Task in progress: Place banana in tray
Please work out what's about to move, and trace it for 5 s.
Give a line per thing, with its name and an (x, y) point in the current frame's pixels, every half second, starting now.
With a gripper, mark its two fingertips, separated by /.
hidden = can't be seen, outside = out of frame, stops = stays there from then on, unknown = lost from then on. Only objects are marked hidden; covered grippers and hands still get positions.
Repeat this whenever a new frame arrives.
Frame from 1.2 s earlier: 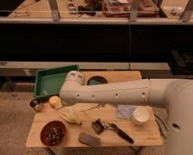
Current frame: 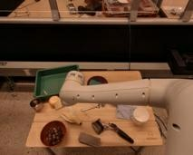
pale yellow banana: (71, 119) (71, 119) (71, 119) (71, 119) (71, 119) (71, 119) (71, 119) (71, 119) (70, 120) (68, 118) (69, 106)
robot's right gripper: (78, 100)/(57, 108) (78, 100)/(57, 108) (78, 100)/(57, 108) (78, 100)/(57, 108) (78, 100)/(57, 108) (78, 100)/(57, 107) (78, 104)/(58, 111) (78, 109)/(59, 116) (74, 113)/(63, 117) (69, 113)/(67, 114) (68, 99)/(67, 99)

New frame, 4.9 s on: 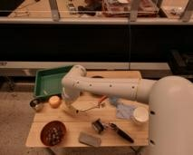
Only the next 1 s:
pale yellow banana: (69, 109) (66, 97) (64, 85)
robot's right gripper: (68, 103)/(67, 103) (68, 84)/(66, 84) (64, 77)/(63, 77)

